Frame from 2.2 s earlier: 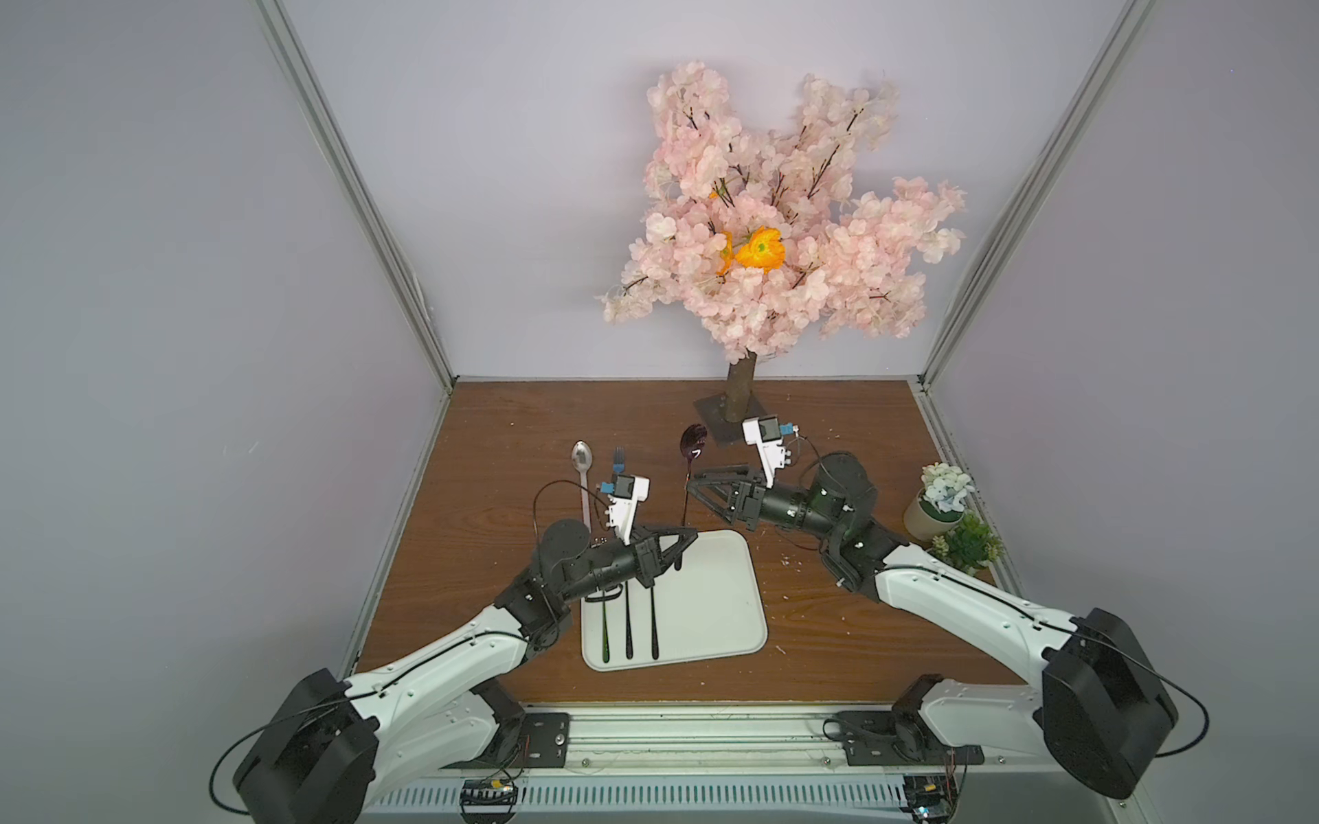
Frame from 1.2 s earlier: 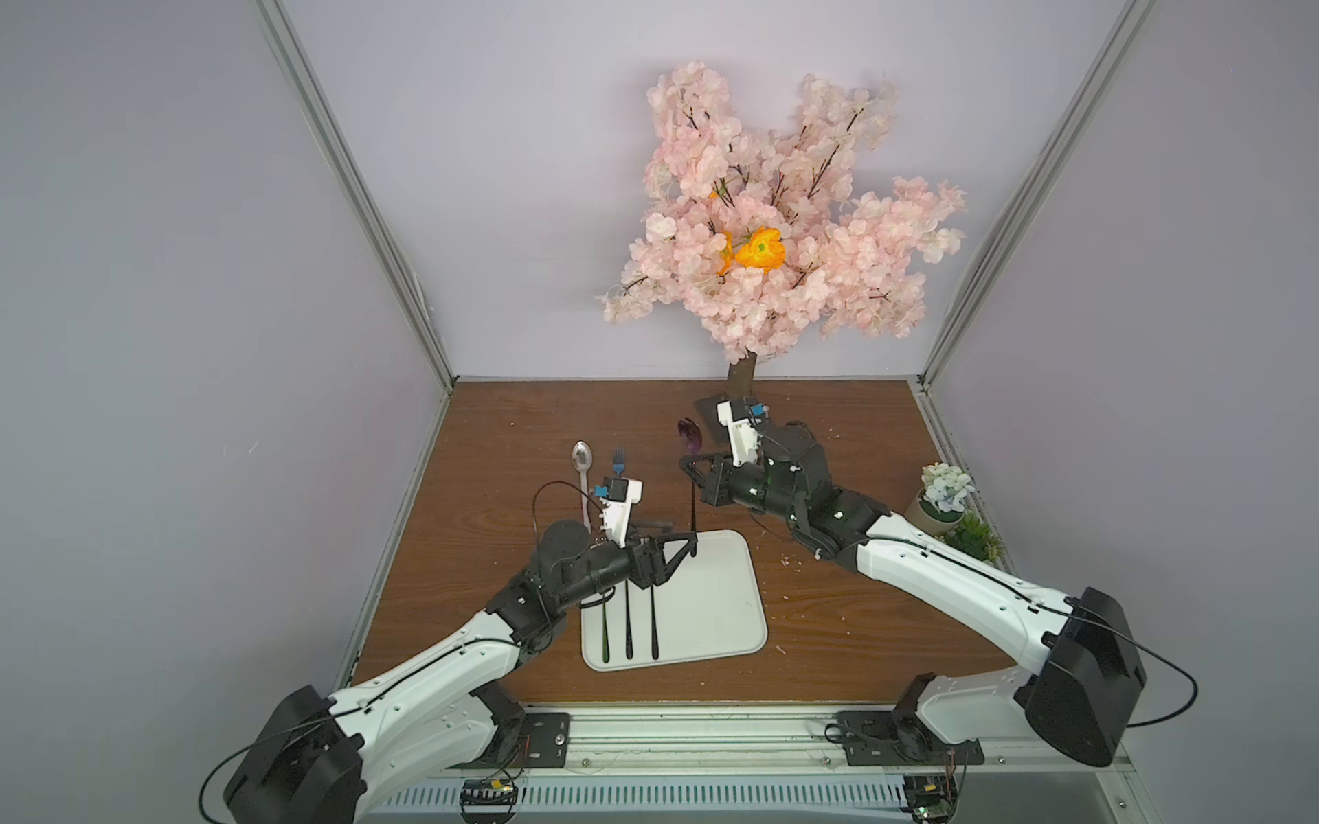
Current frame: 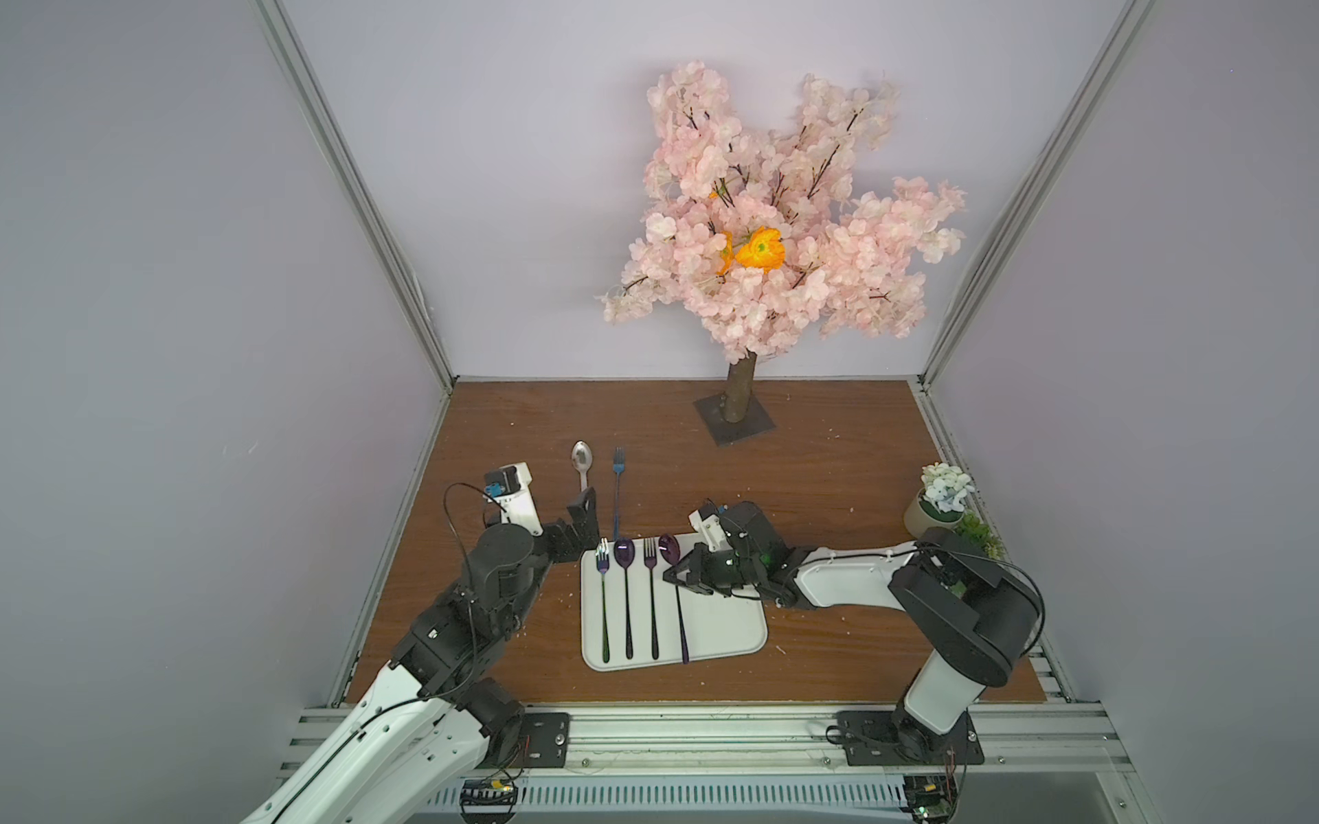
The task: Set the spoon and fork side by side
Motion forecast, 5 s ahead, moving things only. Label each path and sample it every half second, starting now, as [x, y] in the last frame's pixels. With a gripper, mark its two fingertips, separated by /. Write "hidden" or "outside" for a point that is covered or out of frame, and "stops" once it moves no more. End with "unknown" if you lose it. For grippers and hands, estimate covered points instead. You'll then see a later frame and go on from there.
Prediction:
robot's left gripper: [538, 498]/[592, 491] [538, 499]/[592, 492] [538, 499]/[592, 491] [537, 498]/[591, 491] [537, 499]/[591, 491] [530, 499]/[584, 490] [479, 514]/[533, 491] stops
robot's right gripper: [665, 578]/[665, 578] [665, 577]/[665, 577] [663, 573]/[664, 573] [665, 575]/[667, 575] [668, 570]/[673, 572] [662, 559]/[683, 560] stops

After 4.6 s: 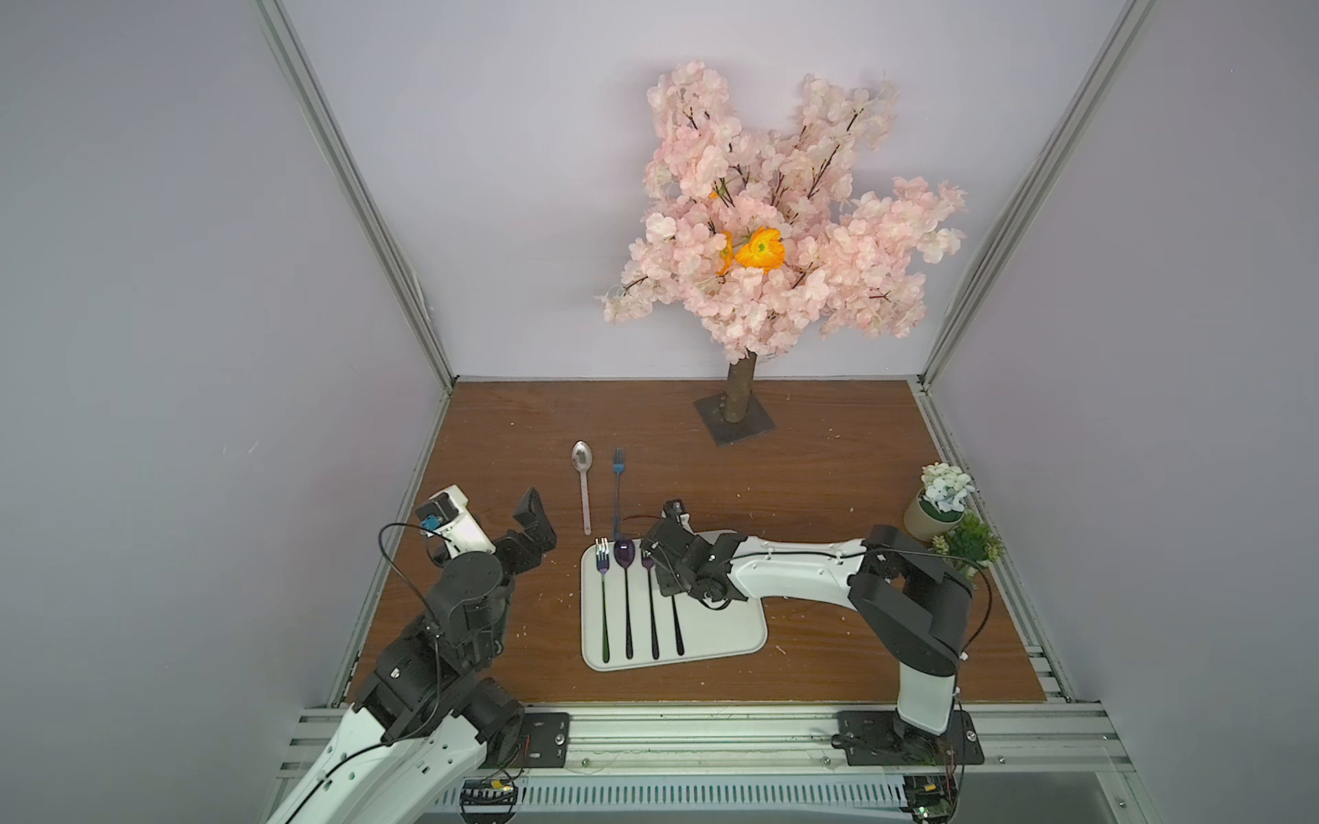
teal blue fork: [616, 492] [616, 492] [616, 492] [616, 492] [616, 492] [619, 489] [625, 470] [649, 443] [681, 525] [707, 590] [707, 589]
robot's right gripper: [667, 569]/[683, 566] [669, 568]/[683, 566] [651, 519]/[671, 516] [599, 492]/[617, 489] [606, 489]/[622, 487] [615, 486]/[623, 486] [625, 461]/[625, 461] [645, 437]/[645, 437] [715, 576]/[715, 576] [702, 583]/[702, 583] [703, 583]/[703, 583]

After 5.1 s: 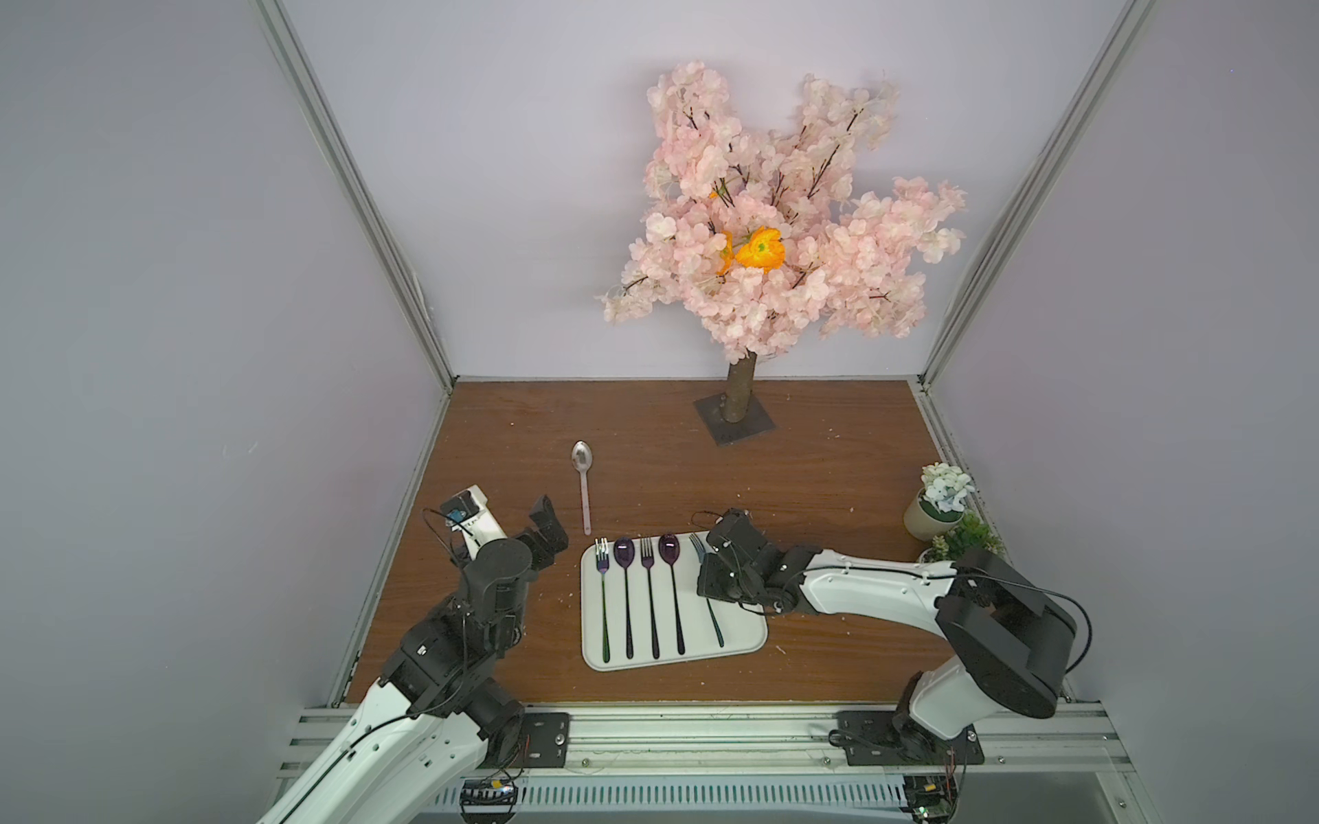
silver spoon with pink handle: [583, 482] [583, 482] [583, 482] [583, 482] [583, 482] [583, 482] [591, 480] [636, 455] [715, 469] [767, 490] [743, 564]
robot's left gripper: [494, 524]/[546, 499] [494, 523]/[546, 499] [497, 523]/[550, 499] [498, 524]/[550, 499] [465, 526]/[517, 495] [468, 526]/[520, 496] [464, 527]/[514, 498] [460, 529]/[510, 499] [474, 526]/[524, 497] [485, 526]/[535, 497] [485, 525]/[536, 497]
robot's right gripper: [701, 582]/[701, 582] [696, 584]/[698, 585] [698, 580]/[710, 583] [673, 521]/[698, 521] [587, 482]/[614, 476] [571, 490]/[594, 485] [590, 486]/[598, 484] [638, 458]/[641, 457] [715, 470]/[718, 469] [765, 494]/[768, 493] [735, 577]/[738, 578]

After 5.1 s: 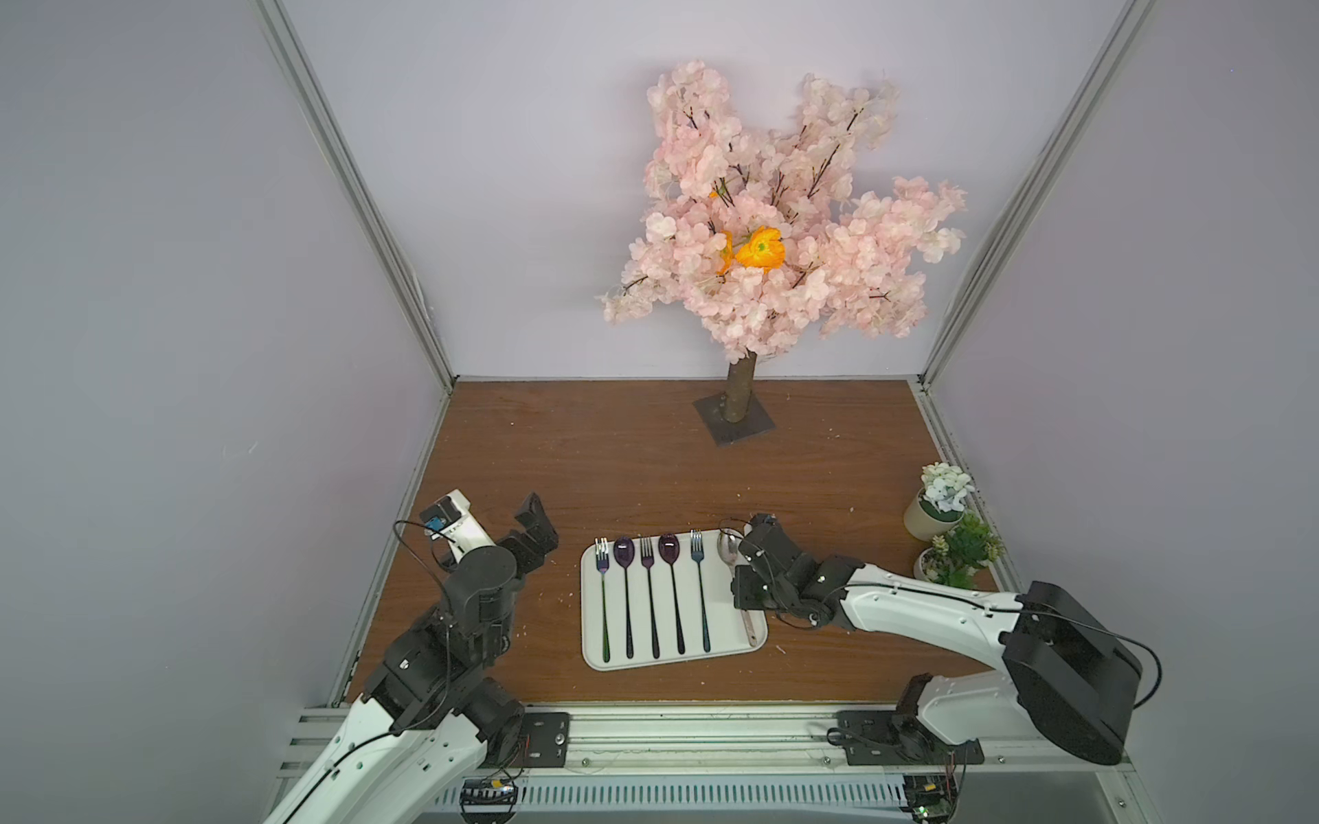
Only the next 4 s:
robot's left gripper: [485, 525]/[536, 497] [487, 526]/[537, 499] [487, 526]/[538, 499] [488, 526]/[539, 499] [492, 525]/[544, 498] [491, 489]/[546, 465] [479, 510]/[531, 494] [489, 511]/[539, 503] [499, 487]/[548, 483]
robot's right gripper: [734, 588]/[738, 588] [726, 590]/[729, 591] [726, 589]/[731, 590] [720, 588]/[733, 590] [696, 562]/[737, 561] [793, 454]/[846, 453] [854, 473]/[907, 477] [848, 478]/[899, 481] [840, 473]/[891, 473]

